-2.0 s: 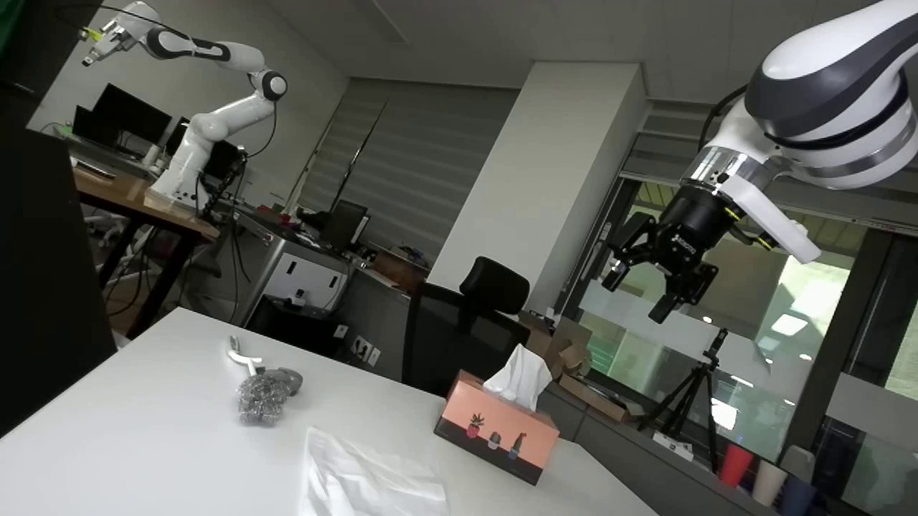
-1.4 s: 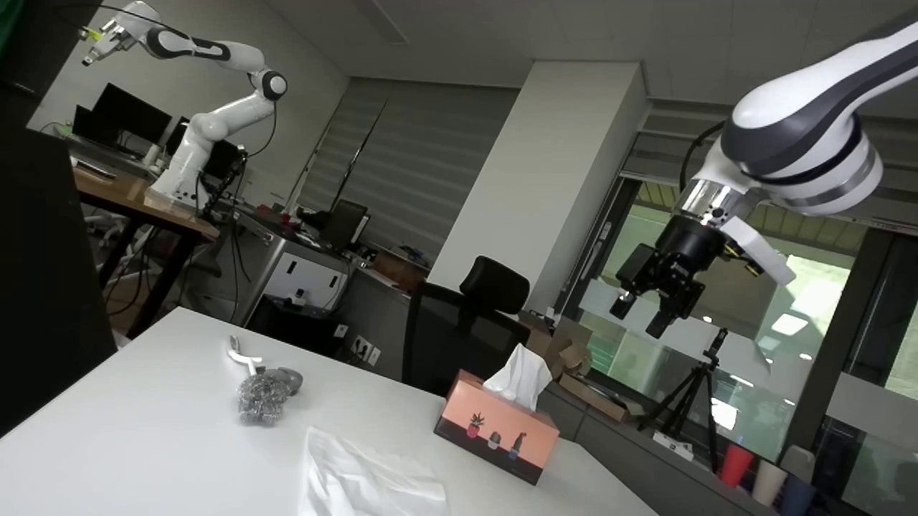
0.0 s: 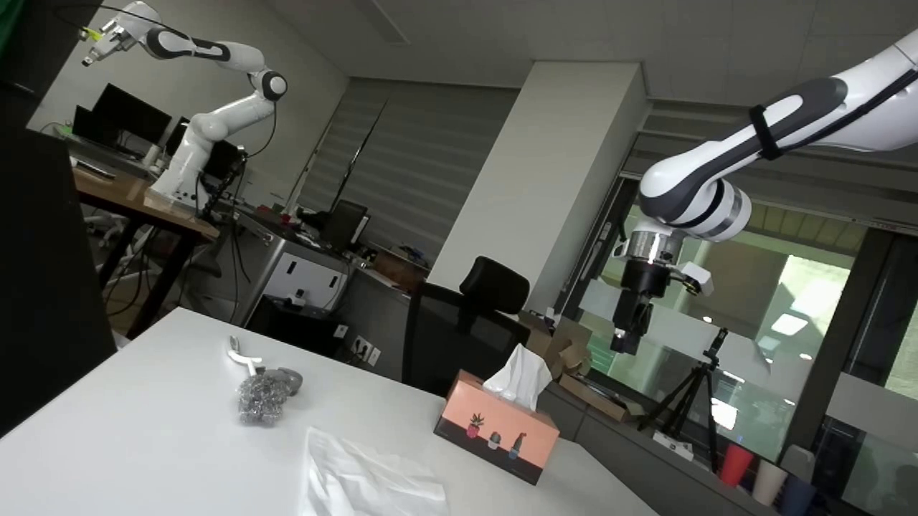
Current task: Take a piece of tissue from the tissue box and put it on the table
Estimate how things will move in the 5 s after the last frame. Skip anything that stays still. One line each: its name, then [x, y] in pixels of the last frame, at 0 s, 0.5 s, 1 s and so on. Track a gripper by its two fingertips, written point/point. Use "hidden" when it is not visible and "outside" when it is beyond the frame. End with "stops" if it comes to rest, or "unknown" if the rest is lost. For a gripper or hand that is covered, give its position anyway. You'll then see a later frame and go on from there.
gripper: [628, 353]/[617, 352] [628, 353]/[617, 352] [627, 339]/[617, 347] [619, 336]/[620, 346] [623, 329]/[635, 337] [622, 330]/[633, 338] [622, 330]/[633, 338] [608, 331]/[618, 342] [572, 342]/[582, 357] [541, 349]/[551, 363] [531, 359]/[541, 370]

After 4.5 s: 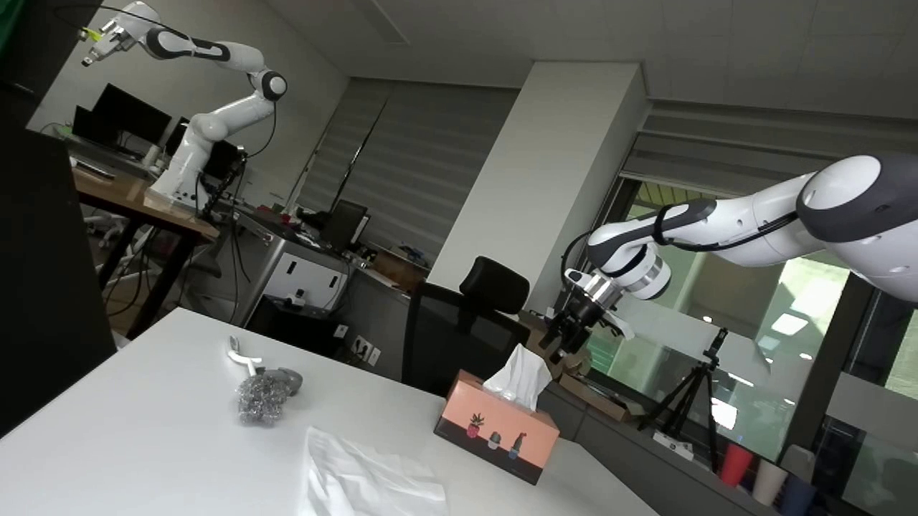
white tissue: [518, 381] [518, 381] [518, 381] [522, 379] [524, 354] [514, 317] [468, 282] [455, 288] [456, 288] [429, 286] [398, 283]
gripper: [542, 348]/[552, 363] [532, 358]/[541, 370] [535, 365]/[539, 368] [547, 359]/[547, 360] [552, 317]/[552, 317] [532, 263]/[532, 263] [492, 239]/[493, 239] [485, 245]/[486, 245] [485, 245]/[486, 245] [461, 238]/[461, 238] [425, 236]/[425, 236]

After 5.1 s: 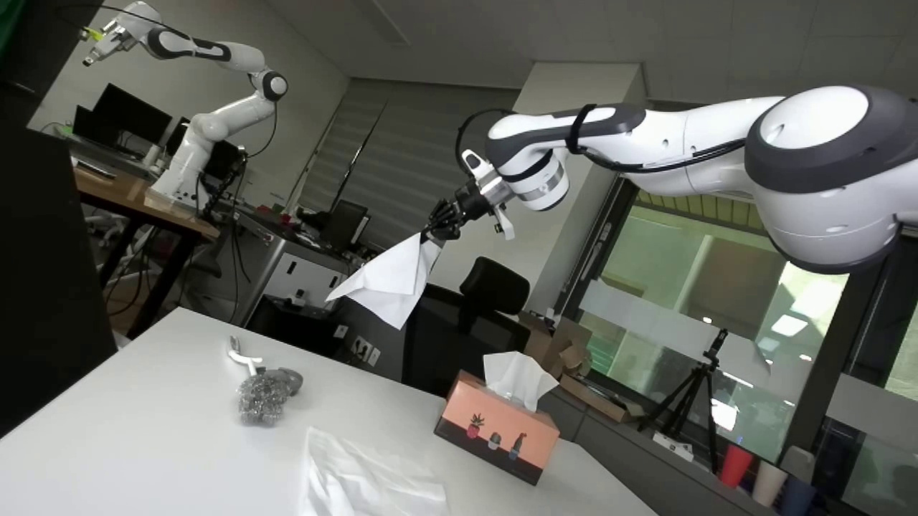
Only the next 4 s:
white tissue: [390, 282] [374, 311] [373, 333] [367, 334] [339, 357] [332, 376] [346, 395] [363, 414] [379, 433]
gripper: [418, 241]/[418, 241] [401, 278]/[401, 278] [402, 283]/[402, 283] [398, 287]/[398, 287] [369, 330]/[369, 330] [363, 373]/[363, 373] [421, 377]/[422, 379] [416, 368]/[427, 395] [428, 321]/[449, 367]

